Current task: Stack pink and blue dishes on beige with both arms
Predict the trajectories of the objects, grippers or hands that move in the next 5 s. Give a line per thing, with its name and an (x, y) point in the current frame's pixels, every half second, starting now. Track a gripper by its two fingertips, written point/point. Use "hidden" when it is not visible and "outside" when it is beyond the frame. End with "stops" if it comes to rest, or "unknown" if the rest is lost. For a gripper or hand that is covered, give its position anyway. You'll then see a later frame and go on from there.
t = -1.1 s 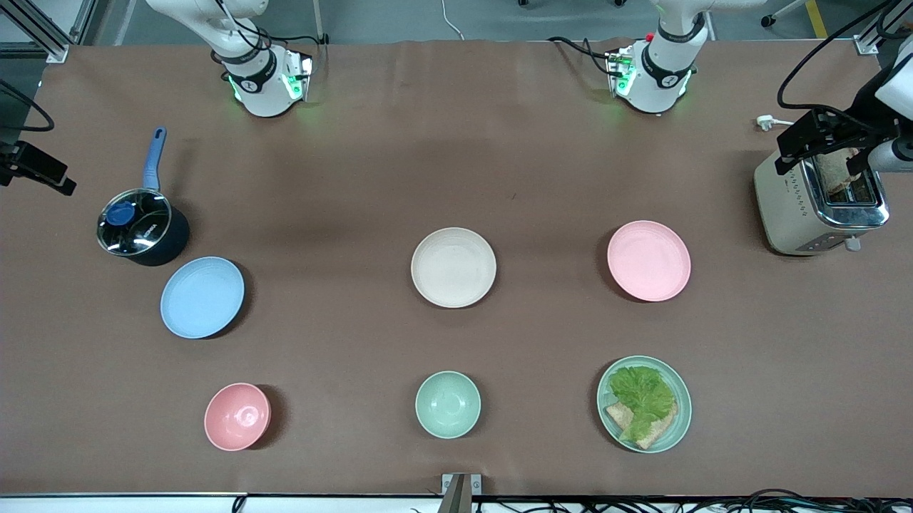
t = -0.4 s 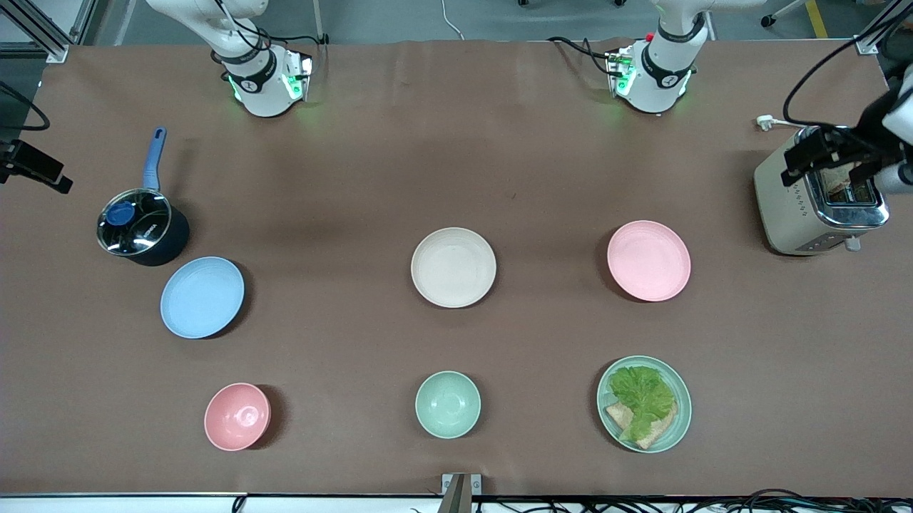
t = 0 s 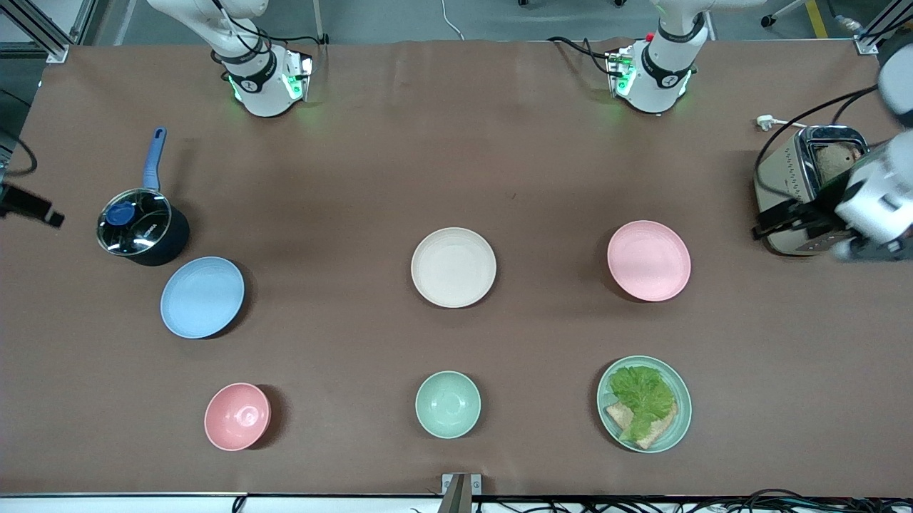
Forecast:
pink plate: (649, 261) (649, 261) (649, 261) (646, 264) (644, 268) (632, 267) (544, 253) (504, 256) (473, 261) (454, 265) hidden
blue plate: (203, 296) (203, 296) (203, 296) (205, 298) (207, 300) (186, 304) (152, 290) (219, 280) (304, 271) (370, 265) (406, 264)
robot's left gripper: (756, 235)/(805, 235) (695, 266)/(733, 266) (680, 273)/(710, 270) (670, 270)/(691, 267) (675, 267)/(680, 267) (693, 266)/(695, 266) (585, 249)/(587, 249) (516, 259)/(518, 259) (481, 247)/(491, 245) (508, 255)/(547, 248) (583, 267)/(630, 264)
robot's right gripper: (10, 213)/(60, 222) (75, 293)/(108, 297) (143, 302)/(168, 304) (163, 296)/(178, 297) (174, 297)/(178, 297) (144, 304)/(145, 304) (95, 291)/(97, 291) (155, 241)/(158, 241) (267, 256)/(269, 257) (333, 269)/(335, 269) (400, 265)/(402, 266)

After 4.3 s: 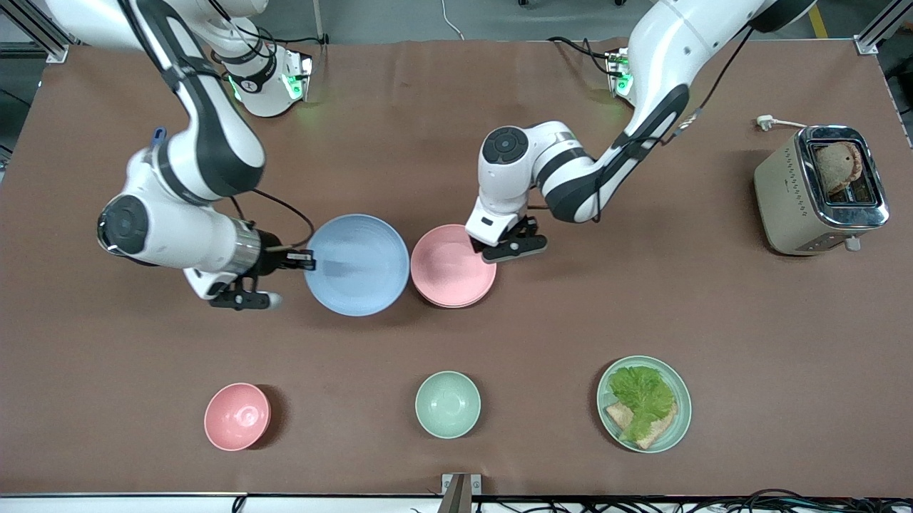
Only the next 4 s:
blue plate: (357, 265) (392, 265) (428, 264) (452, 264) stops
robot's left gripper: (487, 254)/(514, 248) (548, 263)/(592, 257) (656, 250)/(708, 251) (756, 201)/(815, 202) (800, 172)/(865, 170) (817, 160)/(886, 159) (817, 159)/(885, 159) (818, 160)/(885, 159) (807, 162)/(873, 160)
robot's right gripper: (310, 264)/(312, 264) (381, 268)/(383, 268) (414, 259)/(416, 259) (410, 255)/(418, 257) (339, 240)/(377, 245) (152, 229)/(202, 244) (23, 198)/(81, 205) outside/(52, 182) outside/(53, 183)

